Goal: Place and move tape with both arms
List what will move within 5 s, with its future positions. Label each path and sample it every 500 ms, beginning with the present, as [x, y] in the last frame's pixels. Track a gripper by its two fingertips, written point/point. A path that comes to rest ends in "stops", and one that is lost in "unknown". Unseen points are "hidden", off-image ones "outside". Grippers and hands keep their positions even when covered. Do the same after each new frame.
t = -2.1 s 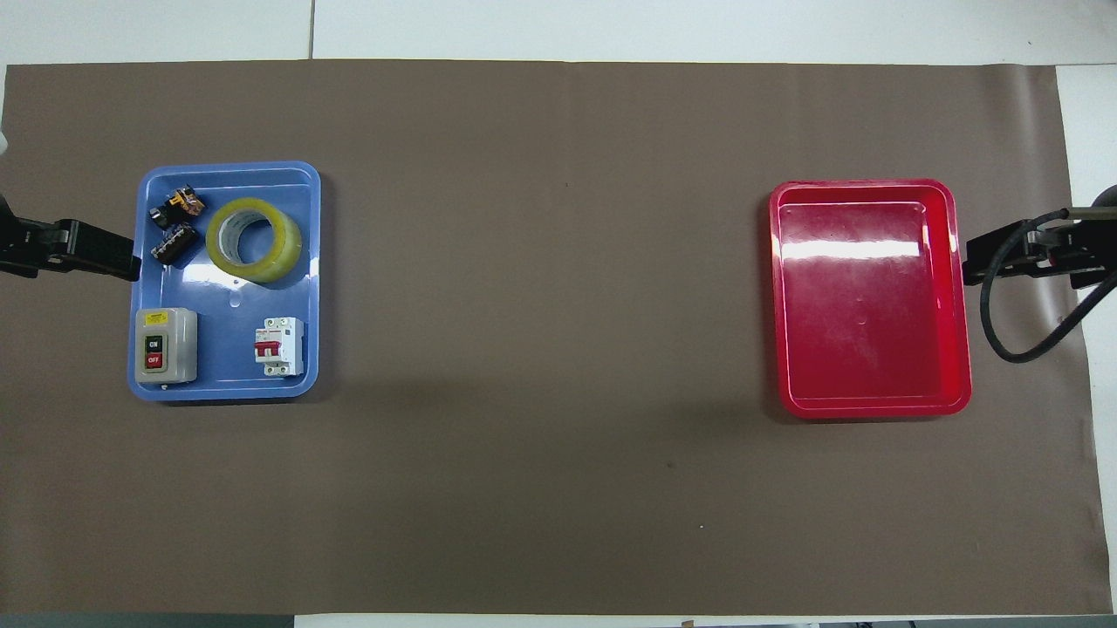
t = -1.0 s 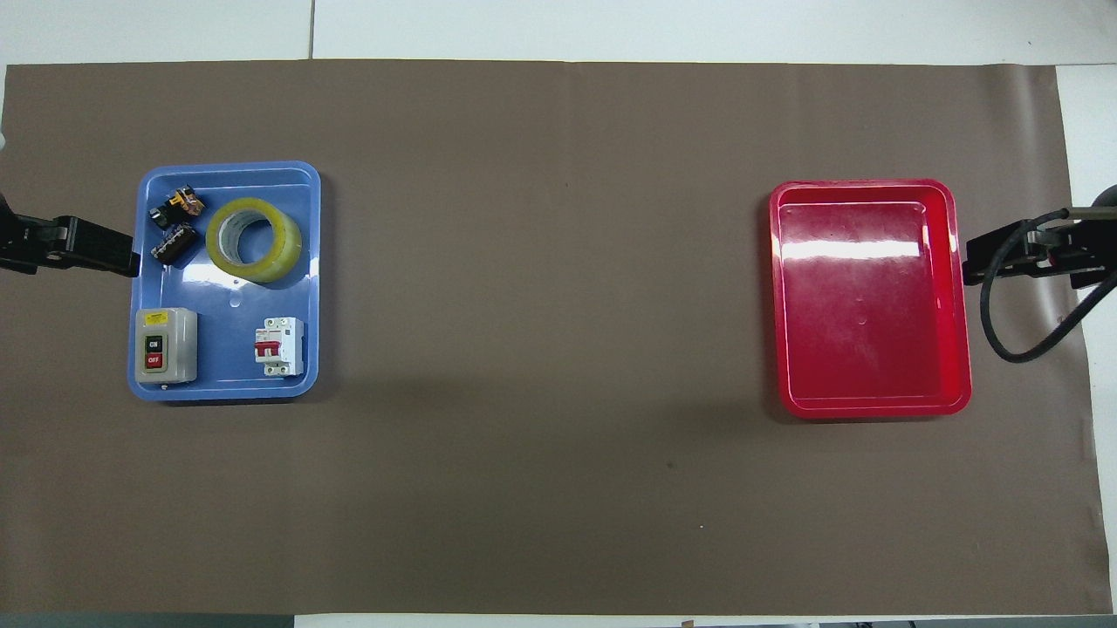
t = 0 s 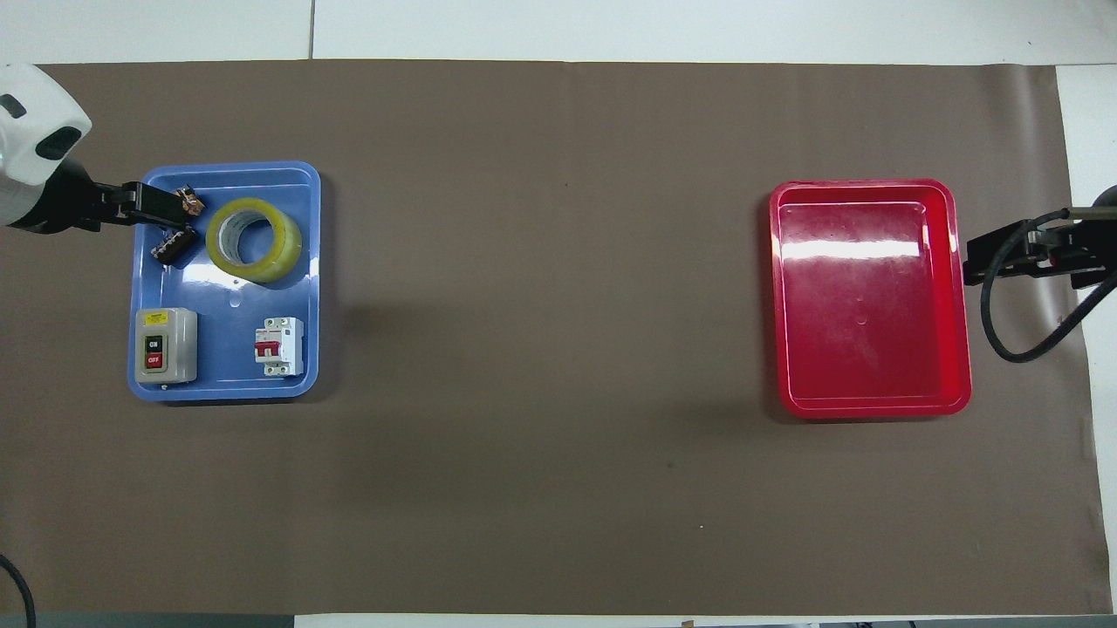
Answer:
yellow tape roll: [253, 241] [253, 241] [253, 241] [251, 243] [247, 248] [239, 252] [359, 253] [480, 271] [516, 275] [528, 278] [534, 281]
robot's left gripper: [170, 216]/[88, 218] [204, 220]/[136, 225] [221, 228]/[156, 234] [235, 226]/[179, 235] [225, 243]/[211, 245] [204, 254]/[189, 256] [331, 252]/[316, 255] [457, 272]/[443, 276] [487, 273]/[474, 277] [505, 279]/[492, 283] [519, 263]/[473, 278]

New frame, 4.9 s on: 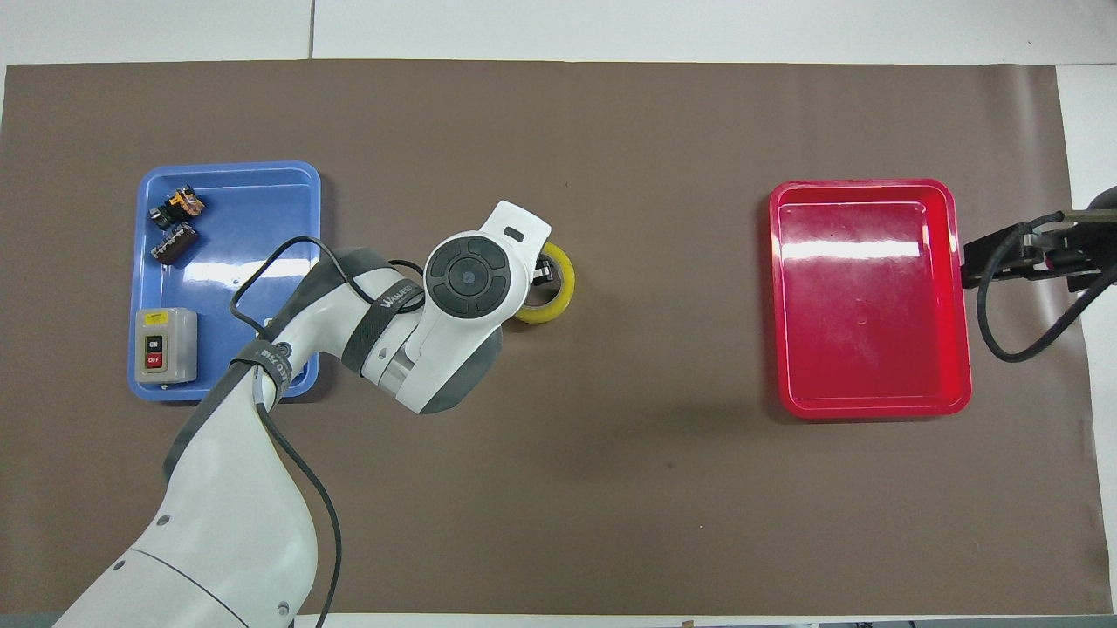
yellow tape roll: [534, 281] [534, 281] [534, 281] [534, 281] [534, 281] [534, 281] [537, 282] [554, 273] [670, 242] [846, 247] [862, 279]
robot's left gripper: [517, 274]/[487, 284] [466, 249]/[399, 268] [319, 248]/[241, 257] [215, 250]/[125, 253] [150, 249]/[54, 249] [148, 253]/[54, 253] [134, 262]/[41, 263] [127, 272]/[33, 271] stops
robot's right gripper: [1073, 279]/[971, 276] [1049, 269]/[952, 274] [818, 247]/[738, 267] [659, 274]/[589, 291] [600, 271]/[540, 282] [594, 271]/[545, 281] [582, 278]/[557, 283] [590, 273]/[576, 275] [715, 236]/[700, 239] [888, 235]/[875, 241] [891, 270]/[879, 277]

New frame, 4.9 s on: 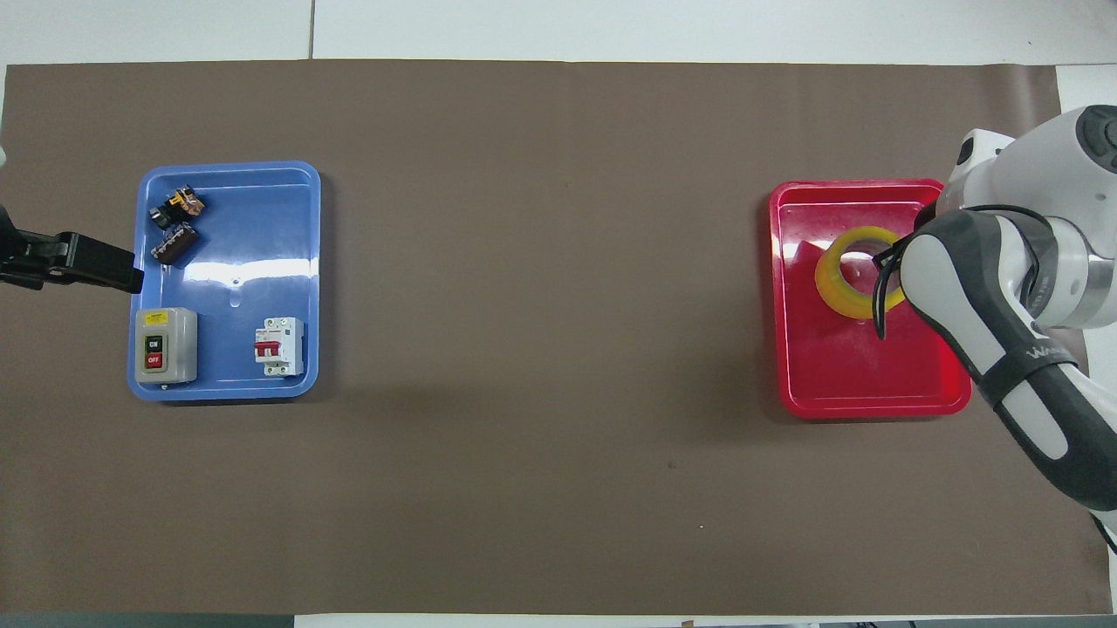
yellow tape roll: [864, 272] [859, 297] stops
robot's right gripper: [894, 259]/[881, 265] [888, 279]/[876, 286] [888, 276]/[877, 284] [905, 267]/[869, 289] [911, 236]/[845, 257] [973, 218]/[887, 218] [1094, 254]/[997, 240] [1107, 270]/[1005, 257] [1106, 261]/[996, 254] [1097, 255]/[988, 249] [1096, 255]/[987, 249]

